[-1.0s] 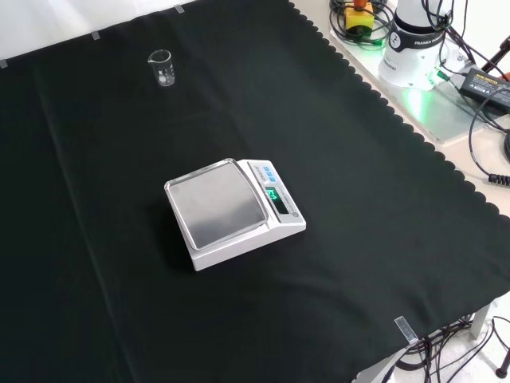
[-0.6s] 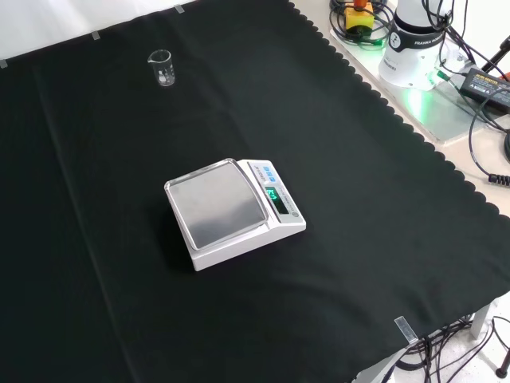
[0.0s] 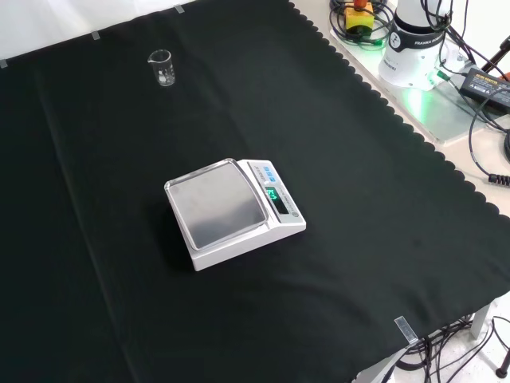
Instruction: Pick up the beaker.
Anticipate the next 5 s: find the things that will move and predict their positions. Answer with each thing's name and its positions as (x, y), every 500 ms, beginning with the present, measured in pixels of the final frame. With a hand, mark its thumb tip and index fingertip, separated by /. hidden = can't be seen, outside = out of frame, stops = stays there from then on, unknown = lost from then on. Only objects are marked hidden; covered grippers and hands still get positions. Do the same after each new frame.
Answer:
robot hand: outside outside outside outside (110, 9)/(159, 24) (108, 23)/(152, 39) (118, 40)/(157, 54) (128, 49)/(166, 62) (137, 57)/(174, 68) (144, 62)/(181, 72) (151, 65)/(180, 68)

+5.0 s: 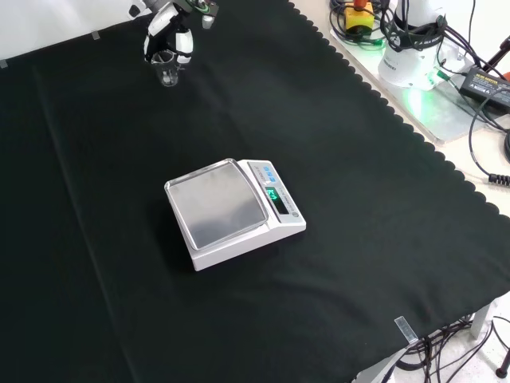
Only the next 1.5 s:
small clear glass beaker: (166, 68) (166, 65) (164, 57) (168, 37)
robot hand: (151, 65)/(180, 68) (149, 60)/(177, 64) (147, 49)/(175, 57) (149, 28)/(180, 37)

